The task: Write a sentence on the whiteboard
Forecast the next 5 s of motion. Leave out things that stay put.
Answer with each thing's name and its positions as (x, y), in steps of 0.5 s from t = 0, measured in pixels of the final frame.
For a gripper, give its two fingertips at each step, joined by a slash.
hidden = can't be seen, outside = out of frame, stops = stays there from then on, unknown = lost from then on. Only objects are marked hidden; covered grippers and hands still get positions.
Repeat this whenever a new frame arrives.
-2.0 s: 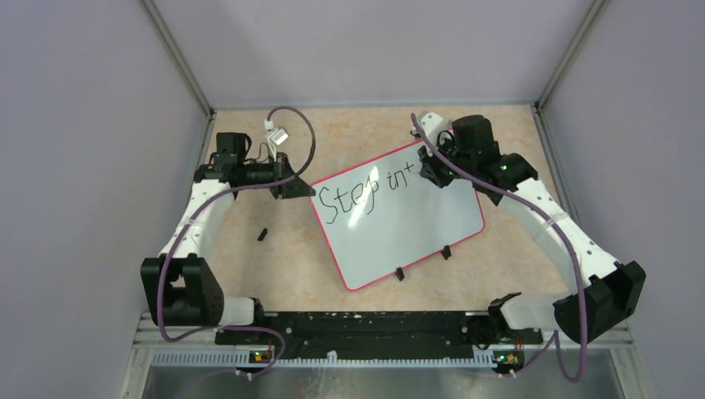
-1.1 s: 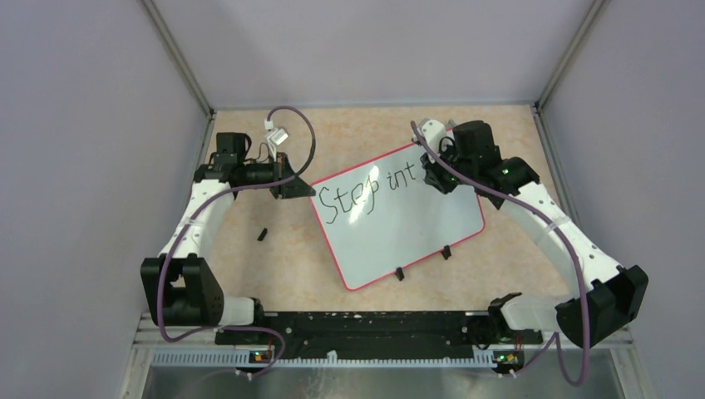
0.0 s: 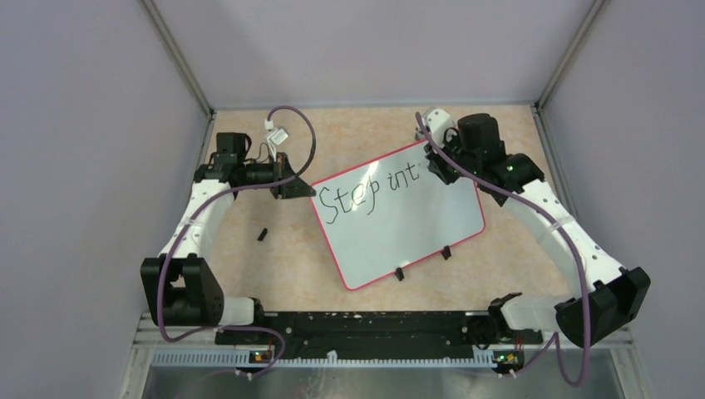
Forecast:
marker pen: (435, 169) (437, 169) (439, 170) (439, 170) (435, 169) (436, 170) (437, 165) (438, 164) (433, 162) (420, 189) (395, 221)
robot's right gripper: (432, 165)/(432, 165) (430, 167)/(431, 167) (436, 173)/(437, 172) (438, 164)/(438, 163) (431, 168)/(432, 167) (431, 165)/(432, 164) (434, 161)/(435, 161) (437, 161)/(437, 161) (433, 165)/(434, 164) (415, 180)/(416, 179) (390, 221)/(390, 221)

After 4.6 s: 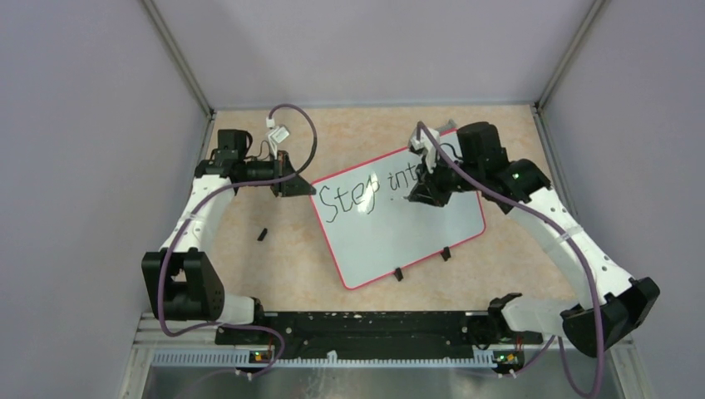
marker pen: (416, 198) (388, 229) (365, 242) (357, 244) (356, 241) (358, 238) (361, 235) (360, 235) (361, 244) (367, 242) (369, 238)
robot's right gripper: (409, 196)/(409, 195) (381, 227)/(381, 226) (359, 241)/(359, 240) (351, 243)/(351, 242) (352, 239)/(352, 238) (361, 236)/(362, 235) (353, 232)/(353, 231) (354, 235)/(355, 234) (357, 244)/(357, 243) (365, 242)/(365, 241) (367, 235)/(368, 234)

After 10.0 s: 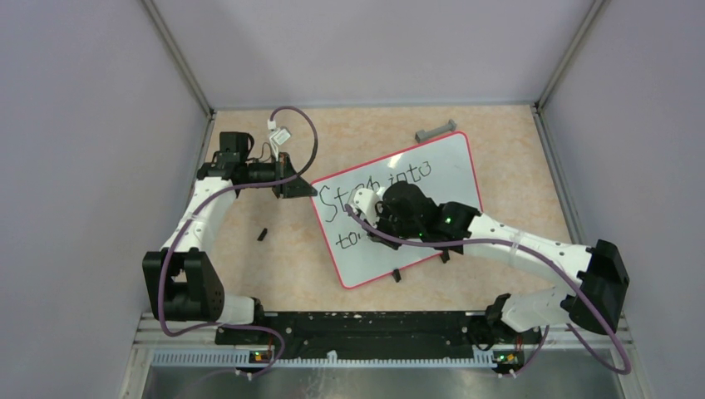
marker pen: (376, 236) (378, 228) (382, 233) (381, 230) (383, 226) (386, 226) (390, 227) (393, 229) (389, 228) (390, 232) (393, 234)
robot's right gripper: (373, 235)/(373, 234) (374, 225)/(374, 225) (379, 232)/(379, 231) (377, 229)/(378, 228) (379, 224)/(379, 223) (383, 230)/(383, 229) (387, 233)/(387, 232) (389, 226)/(390, 226) (384, 224)/(385, 223) (385, 230)/(386, 230) (389, 232)/(390, 231)

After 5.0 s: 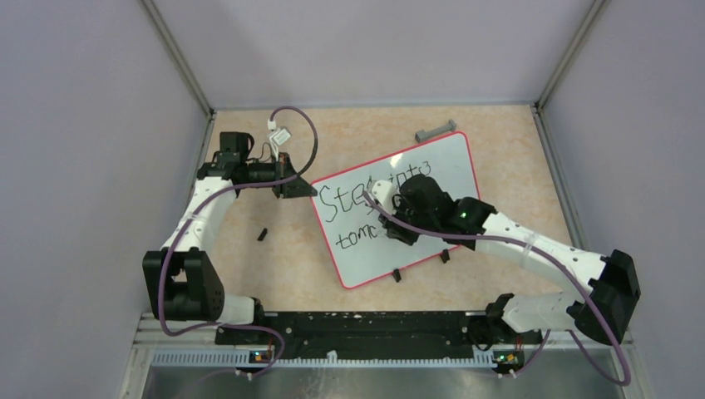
marker pen: (393, 234) (392, 225) (395, 224) (396, 225) (397, 229) (397, 228) (399, 224) (403, 224) (403, 223) (403, 223) (406, 230)
robot's right gripper: (390, 231)/(390, 230) (388, 222)/(388, 222) (392, 221)/(392, 220) (390, 220)/(391, 219) (395, 229)/(395, 228) (393, 227)/(394, 227) (395, 221)/(396, 220) (399, 221)/(399, 220) (395, 217)/(396, 216) (399, 219)/(400, 219) (402, 228)/(402, 228)

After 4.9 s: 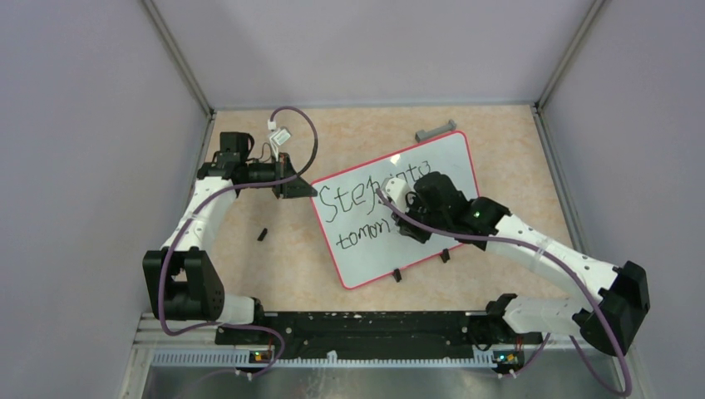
marker pen: (407, 230) (406, 225) (405, 221) (409, 219) (411, 219) (411, 224) (411, 227) (415, 220) stops
robot's right gripper: (402, 229)/(403, 228) (399, 220)/(400, 219) (401, 218)/(402, 217) (407, 217)/(408, 217) (407, 215)/(407, 214) (405, 216)/(405, 215) (408, 225)/(409, 224) (414, 216)/(414, 215) stops

